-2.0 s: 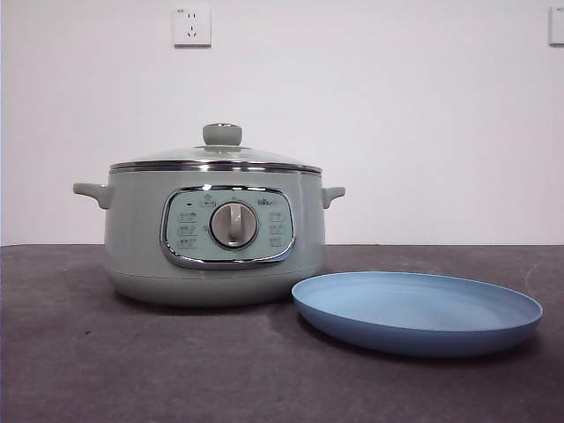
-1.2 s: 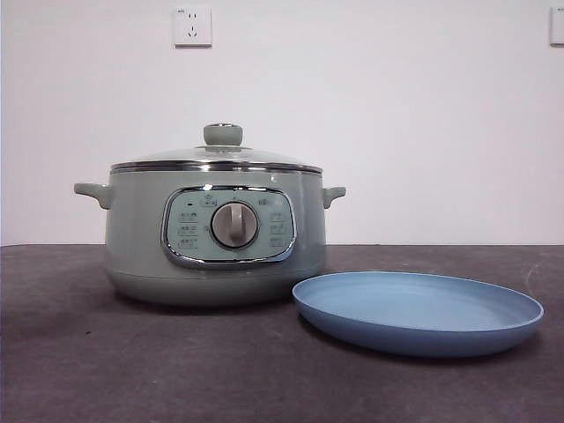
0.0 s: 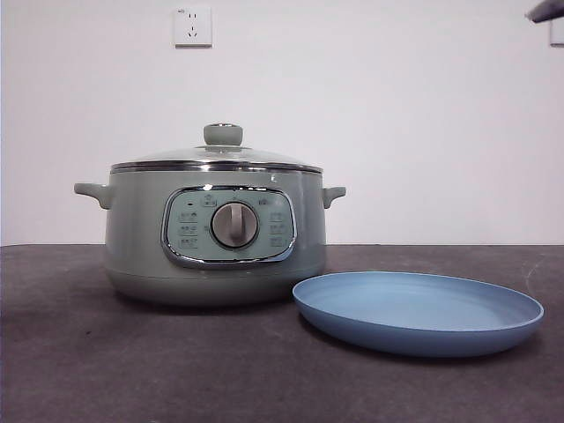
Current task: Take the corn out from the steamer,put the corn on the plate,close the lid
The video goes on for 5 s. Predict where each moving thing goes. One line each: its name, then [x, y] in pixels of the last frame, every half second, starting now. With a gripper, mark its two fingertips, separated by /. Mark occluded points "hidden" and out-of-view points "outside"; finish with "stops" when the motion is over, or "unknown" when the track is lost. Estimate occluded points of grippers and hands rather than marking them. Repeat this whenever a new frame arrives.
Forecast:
glass lid with knob: [217, 155] [217, 155] [217, 155] [217, 155] [217, 155] [217, 155] [215, 153] [203, 89] hidden hidden hidden
left gripper: outside outside [187, 90]/[241, 67] [197, 121]/[254, 107] [204, 144]/[259, 142] [210, 144]/[252, 146] [213, 142]/[248, 143] [196, 69]/[236, 66] outside outside outside
right gripper: [476, 0]/[527, 17] [476, 0]/[528, 19] [476, 0]/[529, 19] [478, 0]/[531, 21] [479, 0]/[532, 23] [479, 0]/[532, 23] [479, 0]/[532, 23] [479, 0]/[531, 23] [421, 0]/[477, 19] [295, 14]/[359, 66] [205, 103]/[275, 134]

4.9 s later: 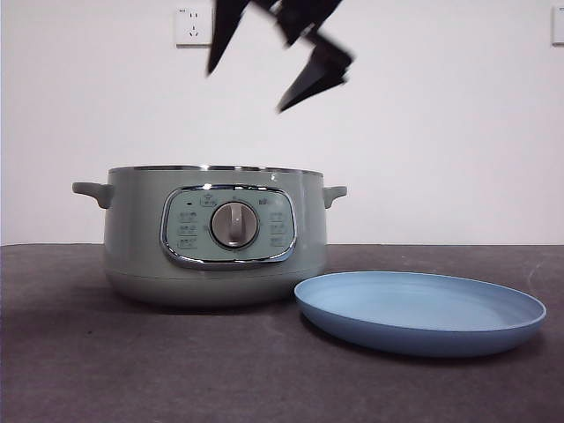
glass lid with knob: hidden hidden hidden hidden hidden hidden hidden hidden [164, 37] [209, 103] [215, 133]
yellow corn cob: hidden hidden hidden hidden [370, 45] [428, 163] [430, 279] [432, 299] stops
left gripper: outside outside outside outside outside outside outside outside outside [204, 84]/[242, 81] [210, 117]/[247, 116]
right gripper: [209, 74]/[279, 111] [192, 212]/[263, 223] [207, 211]/[268, 213] [263, 86]/[308, 80] [332, 51]/[372, 35] [385, 167]/[428, 151] [386, 272]/[427, 266] [386, 263]/[437, 265] [406, 119]/[484, 151] [485, 0]/[538, 39] outside

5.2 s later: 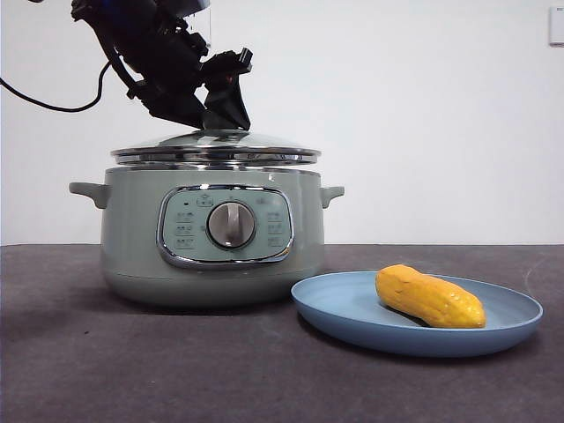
left gripper: [212, 129]/[248, 129] [212, 144]/[248, 145] [209, 144]/[248, 145] [199, 130]/[250, 127] [184, 82]/[244, 71] outside outside outside outside outside outside

